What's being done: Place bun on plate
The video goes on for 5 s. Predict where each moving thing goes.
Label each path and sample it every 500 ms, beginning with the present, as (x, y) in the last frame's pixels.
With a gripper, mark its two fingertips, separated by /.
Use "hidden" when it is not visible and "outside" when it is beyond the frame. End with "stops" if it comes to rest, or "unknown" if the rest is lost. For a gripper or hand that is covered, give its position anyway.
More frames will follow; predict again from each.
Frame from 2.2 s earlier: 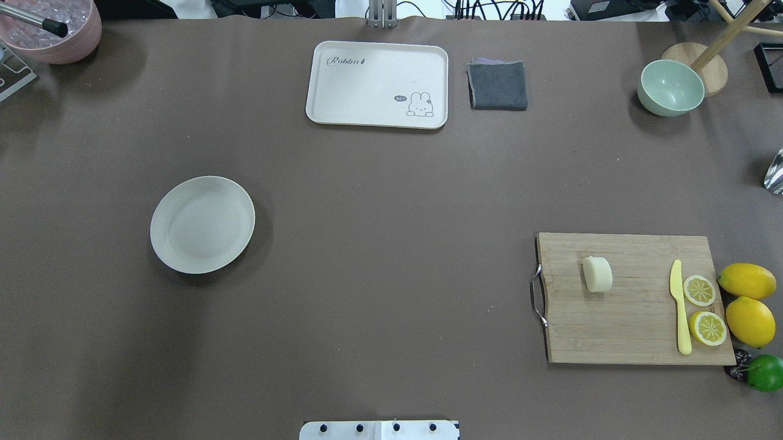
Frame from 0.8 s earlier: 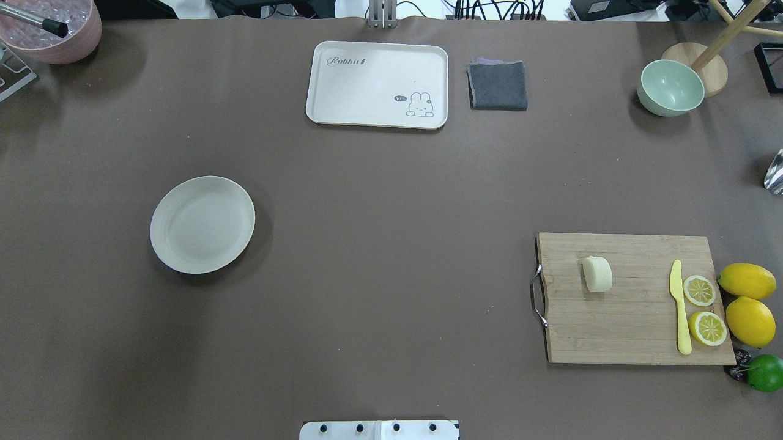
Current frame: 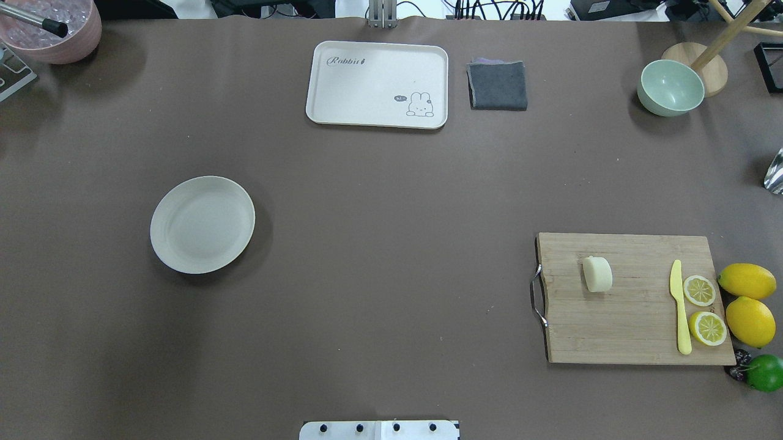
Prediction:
round cream plate: (203, 225) (203, 225) (203, 225) (203, 225) (203, 225) (203, 225) (203, 225) (222, 214) (286, 222) (377, 240) (390, 245)
robot's left gripper: outside outside (27, 210)/(71, 218) (93, 217)/(137, 222) (120, 222)/(157, 224) (129, 223)/(160, 224) (144, 221)/(167, 221) (170, 213)/(172, 213) (254, 216)/(256, 215) (321, 244)/(322, 243) (337, 249)/(338, 249)
robot's right gripper: outside outside outside outside outside outside outside outside (749, 200)/outside (650, 223)/(691, 215) (611, 242)/(651, 235)

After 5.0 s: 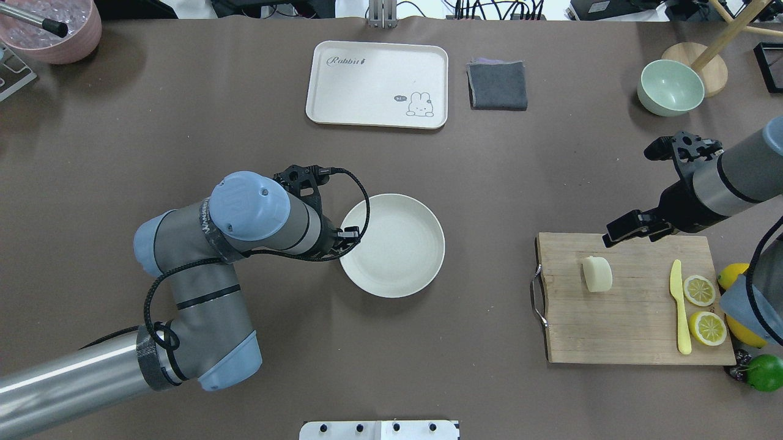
white steamed bun: (597, 274) (597, 274) (597, 274) (597, 274) (585, 268) (521, 237) (452, 235) (395, 241) stops
robot's left gripper: (337, 249)/(338, 249) (338, 250)/(340, 250) (326, 251)/(357, 246) (319, 250)/(361, 243) (318, 248)/(360, 241) (267, 235)/(308, 227) (186, 221)/(230, 216) (159, 216)/(204, 212) (161, 214)/(206, 209) (153, 209)/(198, 203) (45, 197)/(94, 198)
robot's right gripper: (607, 242)/(648, 236) (588, 248)/(630, 243) (581, 265)/(622, 258) (587, 278)/(614, 273) (589, 271)/(594, 270) (517, 238)/(521, 237) (418, 233)/(424, 232) (391, 243)/(397, 242) (394, 249)/(410, 247) (393, 242)/(438, 236) (506, 168)/(555, 164)

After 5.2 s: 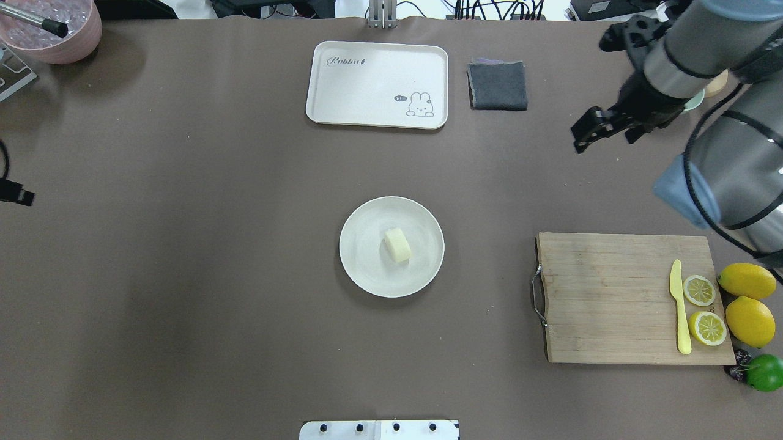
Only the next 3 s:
robot's left gripper: outside/(18, 199) outside outside outside outside stops
robot's right gripper: (582, 150)/(629, 140) outside outside outside outside outside outside

